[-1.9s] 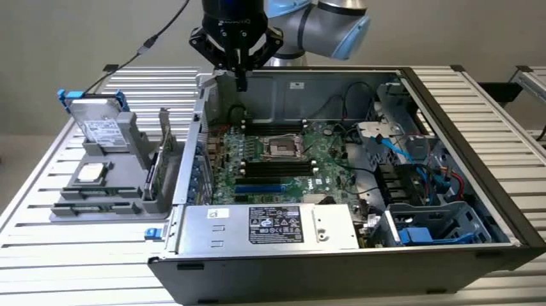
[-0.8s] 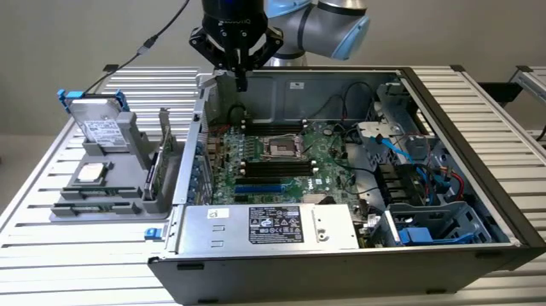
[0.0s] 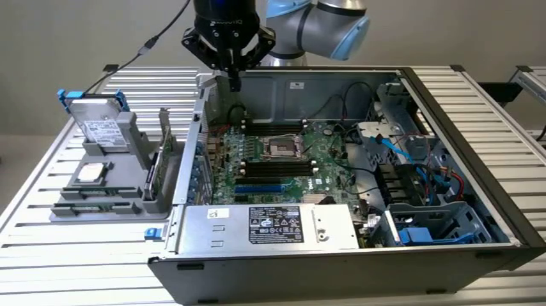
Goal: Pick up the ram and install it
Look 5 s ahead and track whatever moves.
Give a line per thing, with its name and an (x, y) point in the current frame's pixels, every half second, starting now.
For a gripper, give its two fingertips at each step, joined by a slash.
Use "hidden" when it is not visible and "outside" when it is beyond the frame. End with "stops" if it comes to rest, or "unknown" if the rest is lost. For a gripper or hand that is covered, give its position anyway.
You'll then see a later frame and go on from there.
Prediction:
gripper: (235, 87)/(235, 87) (222, 88)/(222, 88) (208, 89)/(208, 89) (194, 90)/(194, 90) (180, 91)/(180, 91) (166, 92)/(166, 92) (151, 93)/(151, 93) (137, 95)/(136, 95) (123, 99)/(123, 99) (109, 100)/(109, 100) (100, 102)/(99, 102)

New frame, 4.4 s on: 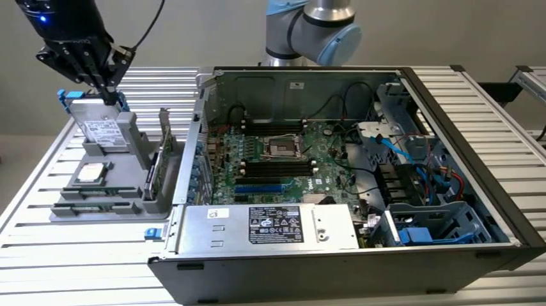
gripper: (111, 100)/(111, 100) (101, 101)/(101, 101) (96, 103)/(96, 103) (93, 105)/(93, 105) (90, 106)/(90, 106) (85, 109)/(85, 109) (81, 112)/(80, 112) (76, 116)/(76, 116) stops

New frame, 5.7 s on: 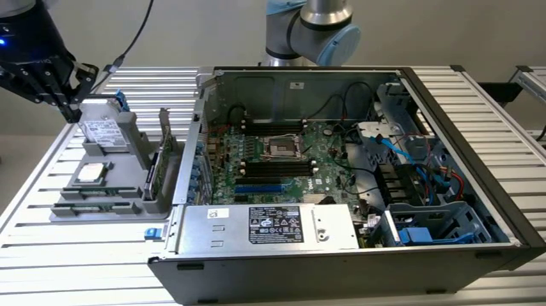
gripper: (74, 117)/(74, 117) (73, 118)/(73, 118) (72, 119)/(72, 119) (71, 120)/(70, 120) (69, 120)/(69, 120) (68, 121)/(68, 121) (67, 122)/(67, 122) (66, 123)/(66, 123) stops

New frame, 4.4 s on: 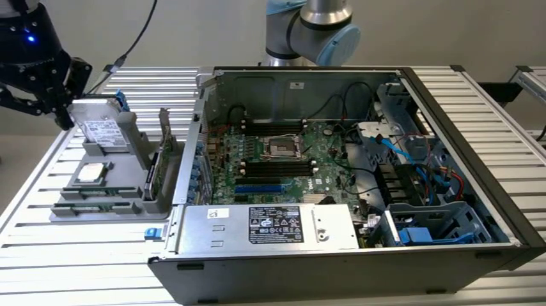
gripper: (65, 125)/(65, 125) (64, 126)/(64, 126) (64, 127)/(64, 127) (64, 128)/(64, 128) (63, 129)/(63, 129) (64, 130)/(63, 130) (64, 131)/(64, 132) (65, 133)/(65, 133) stops

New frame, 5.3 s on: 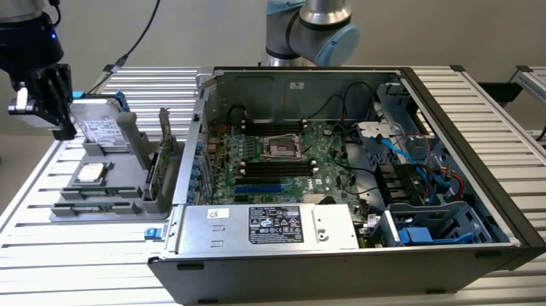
gripper: (67, 135)/(65, 138) (69, 130)/(63, 142) (66, 132)/(59, 145) (66, 138)/(58, 151) (67, 144)/(60, 158) (70, 149)/(62, 163) (72, 154)/(65, 168) (74, 158)/(67, 173) (76, 162)/(70, 177) (79, 167)/(72, 181) (81, 171)/(74, 186)

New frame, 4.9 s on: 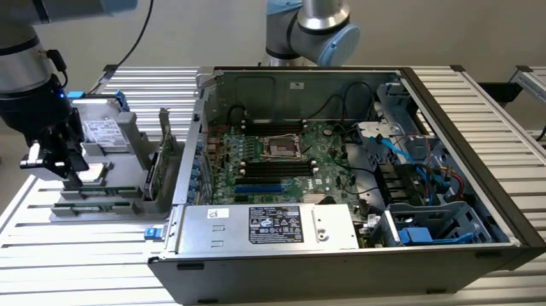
gripper: (80, 170)/(74, 185) (84, 174)/(78, 189) (88, 178)/(83, 192) (93, 181)/(87, 195) (95, 184)/(90, 199) (98, 187)/(93, 202) (100, 190)/(95, 204) (101, 193)/(96, 207) (100, 196)/(95, 210) stops

